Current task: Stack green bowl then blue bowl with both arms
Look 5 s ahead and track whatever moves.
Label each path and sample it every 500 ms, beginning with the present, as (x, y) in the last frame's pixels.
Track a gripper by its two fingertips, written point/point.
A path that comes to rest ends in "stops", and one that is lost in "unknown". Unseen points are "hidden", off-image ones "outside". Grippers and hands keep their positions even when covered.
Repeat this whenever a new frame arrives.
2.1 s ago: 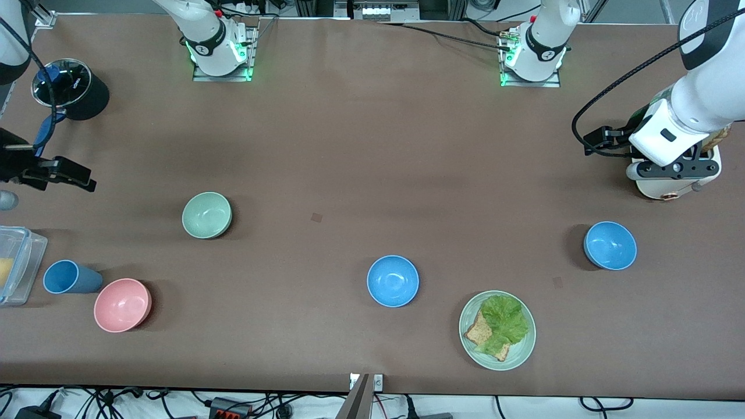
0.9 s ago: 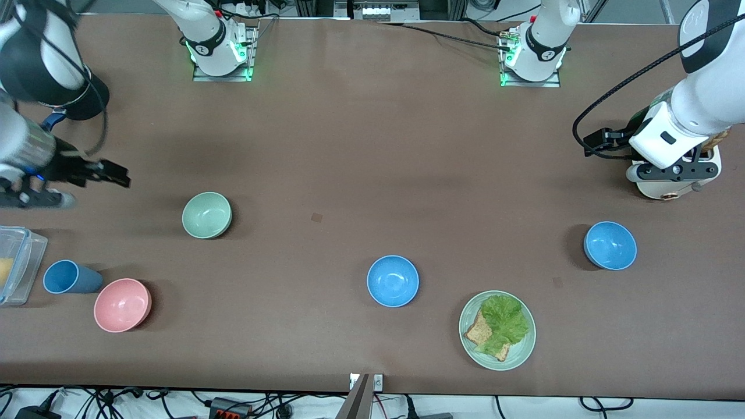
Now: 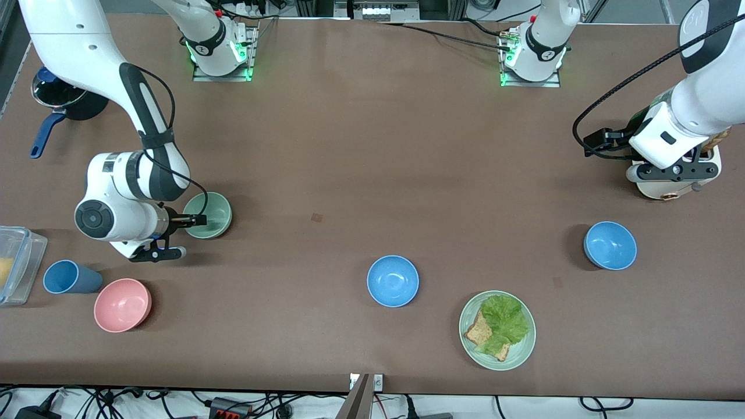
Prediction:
green bowl: (207, 215) (211, 216) (234, 219) (320, 200) (366, 188) (374, 192) stops
robot's left gripper: (587, 152)/(630, 151) (587, 152)/(630, 151) (587, 152)/(630, 151) (587, 152)/(630, 151) (595, 172)/(636, 172) (612, 206)/(648, 210) (620, 225)/(654, 231) (624, 234)/(657, 240) (620, 239)/(650, 244) (615, 241)/(646, 247) (615, 241)/(644, 246)
robot's right gripper: (171, 223)/(201, 221) (183, 219)/(195, 218) (210, 224)/(211, 223) (295, 203)/(296, 202) (345, 187)/(346, 187) (348, 193)/(356, 193) (293, 198)/(327, 201) (210, 211)/(250, 215) (129, 219)/(170, 225) (48, 202)/(91, 205) (41, 192)/(86, 193)

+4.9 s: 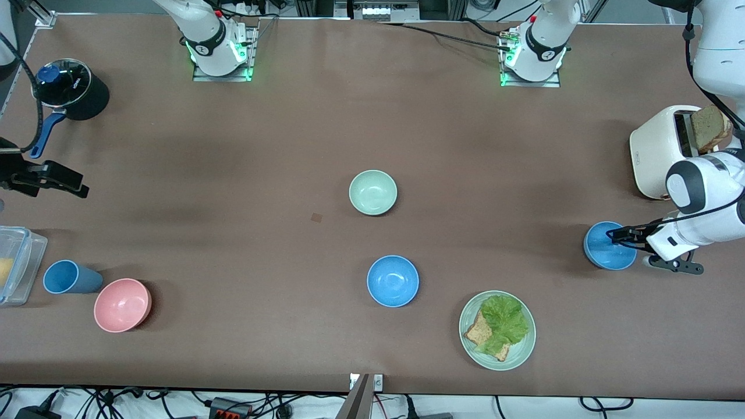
blue bowl: (610, 246) (610, 246) (608, 237) (593, 230) (569, 218) (521, 203) (462, 193) (403, 182) (382, 185) (377, 187) (376, 189)
robot's left gripper: (614, 241)/(645, 247) (619, 242)/(639, 246) (628, 245)/(630, 245) (614, 241)/(615, 241) (590, 227)/(592, 228) (538, 208)/(539, 208) (458, 193)/(460, 192) (411, 171)/(412, 170) (400, 178)/(401, 177) (395, 179)/(396, 178) (394, 179)/(395, 179)
robot's right gripper: (39, 192)/(84, 193) (40, 190)/(86, 191) (54, 172)/(98, 173) (63, 171)/(106, 171) stops

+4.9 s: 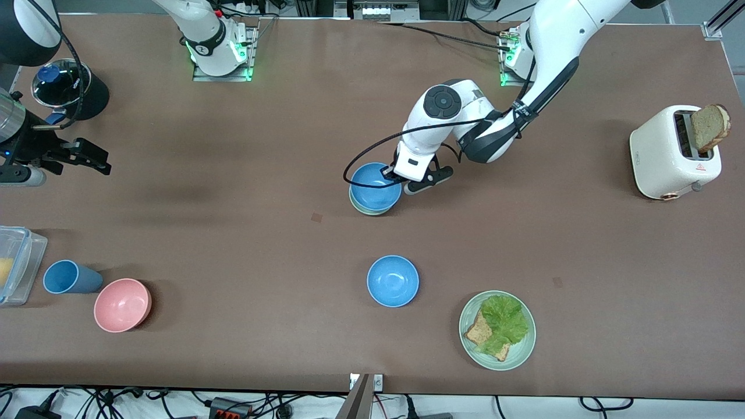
robot's left gripper: (394, 179)/(395, 179) (393, 182)/(396, 180) (392, 191)/(404, 184) (408, 203)/(421, 195) (425, 209)/(441, 202) (466, 217)/(489, 215) (505, 211)/(541, 208) (574, 191)/(614, 187) (596, 170)/(638, 167) (596, 167)/(638, 165) (591, 164)/(633, 163)
robot's right gripper: (63, 171)/(107, 171) (63, 171)/(107, 171) (64, 171)/(107, 171) (65, 171)/(109, 171) (65, 171)/(109, 171) (65, 171)/(109, 170) (65, 154)/(109, 154) (63, 144)/(106, 144) (59, 150)/(103, 150) (58, 155)/(102, 156) (58, 156)/(101, 156)

